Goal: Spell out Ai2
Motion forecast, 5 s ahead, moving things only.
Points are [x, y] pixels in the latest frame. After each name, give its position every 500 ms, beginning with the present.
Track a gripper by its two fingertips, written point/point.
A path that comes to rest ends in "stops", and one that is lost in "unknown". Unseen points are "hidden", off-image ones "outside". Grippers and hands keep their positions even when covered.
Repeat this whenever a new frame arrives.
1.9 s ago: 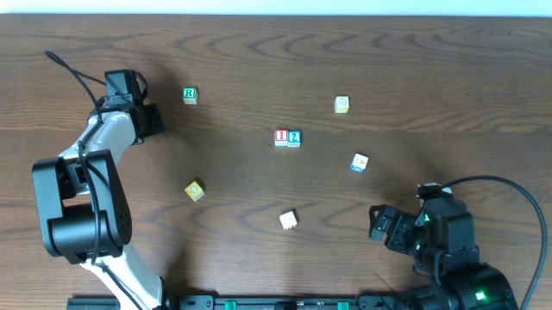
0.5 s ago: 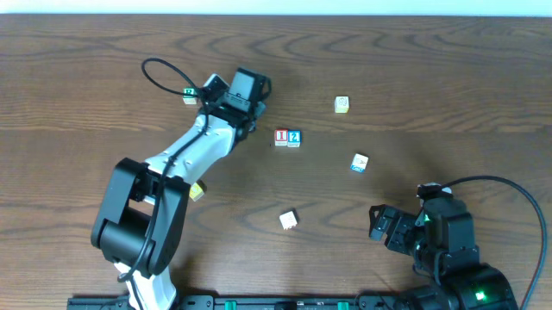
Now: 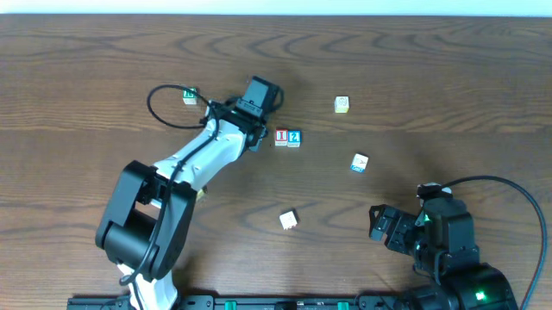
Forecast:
robot's left gripper: [259, 121]/[262, 112] [261, 138]/[262, 128] [262, 134]/[263, 124] [266, 137]/[267, 127] [264, 139]/[265, 129] [266, 136]/[267, 126] [266, 136]/[267, 126] [267, 139]/[269, 126] [266, 144]/[269, 124] [260, 144]/[264, 108] [253, 117]/[253, 116]

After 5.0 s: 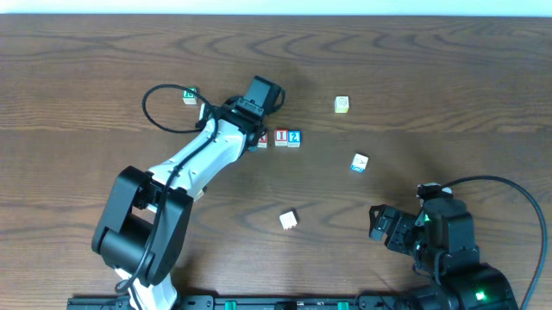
robot's left gripper: [253, 117]/[253, 116] [240, 106]/[241, 105] [247, 125]/[248, 125] [258, 131]/[259, 131] [263, 130]/[263, 130] [263, 133]/[264, 133] [266, 131]/[267, 131] [265, 140]/[266, 140] [273, 147]/[273, 147] [275, 142]/[275, 142] [276, 140]/[277, 140]

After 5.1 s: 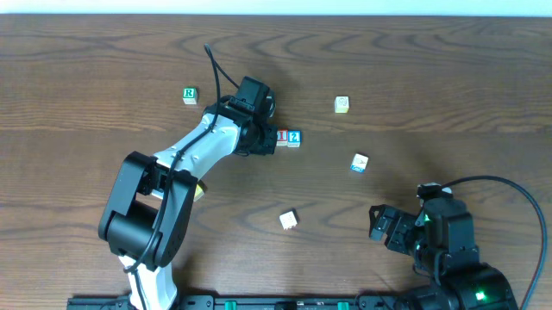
robot's left gripper: [276, 139]/[277, 140] [276, 138]/[277, 139] [262, 138]/[263, 138] [262, 126]/[262, 126] [268, 128]/[268, 128] [270, 132]/[271, 132] [251, 133]/[251, 133] [205, 65]/[251, 66] [179, 102]/[227, 110] [112, 170]/[167, 170] [138, 205]/[184, 207]

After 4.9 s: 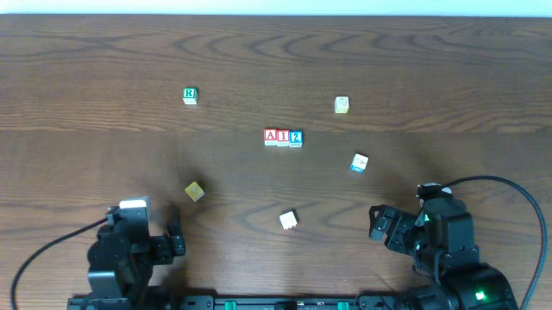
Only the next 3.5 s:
robot's right gripper: [372, 210]/[412, 222] [372, 209]/[412, 222] [372, 209]/[412, 222] [373, 210]/[413, 222] [391, 206]/[439, 205] [372, 222]/[416, 213] stops

